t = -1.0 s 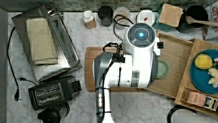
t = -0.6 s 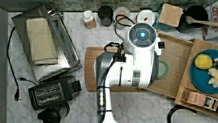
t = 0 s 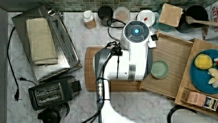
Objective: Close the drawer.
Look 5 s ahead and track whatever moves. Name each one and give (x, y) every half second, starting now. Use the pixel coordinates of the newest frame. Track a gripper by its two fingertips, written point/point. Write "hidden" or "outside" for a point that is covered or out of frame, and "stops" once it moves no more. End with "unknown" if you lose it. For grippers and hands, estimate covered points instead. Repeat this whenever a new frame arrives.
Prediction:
wooden drawer with black handle: (165, 65) (165, 65) (165, 65) (165, 65) (165, 65) (166, 65) (171, 66) (180, 69) (191, 73) (196, 74) (200, 76)
small green bowl: (160, 69) (160, 69) (160, 69) (160, 69) (160, 69) (161, 70) (165, 71) (175, 74) (184, 77) hidden hidden
gripper: (130, 55)/(127, 53) (129, 51)/(127, 50) (131, 52)/(129, 51) (128, 48)/(126, 47) (131, 51)/(128, 51) (137, 55)/(135, 54) (141, 56)/(139, 56) (151, 59)/(148, 59) (167, 65)/(164, 64) (171, 66)/(169, 65) (172, 66)/(169, 65)

